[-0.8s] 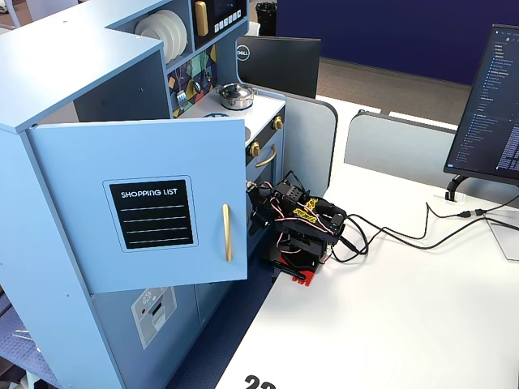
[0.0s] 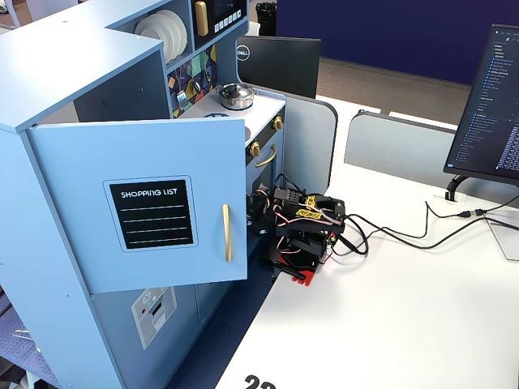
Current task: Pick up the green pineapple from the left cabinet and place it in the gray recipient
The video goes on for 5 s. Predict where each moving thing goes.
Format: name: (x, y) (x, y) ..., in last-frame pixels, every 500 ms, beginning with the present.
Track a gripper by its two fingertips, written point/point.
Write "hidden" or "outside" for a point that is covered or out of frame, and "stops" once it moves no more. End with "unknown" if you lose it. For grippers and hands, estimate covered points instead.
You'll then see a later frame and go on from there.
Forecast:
green toy pineapple: hidden hidden hidden hidden hidden hidden (224, 116) (210, 112) (195, 118) hidden hidden
black robot gripper: (217, 231)/(219, 227) (195, 216)/(196, 202) (179, 214)/(181, 195) (164, 211)/(168, 190) (152, 207)/(154, 194) (174, 206)/(175, 194) (209, 141)/(217, 133) (204, 121)/(214, 114) (189, 131)/(205, 120) (200, 129)/(214, 119) (209, 152)/(219, 144)

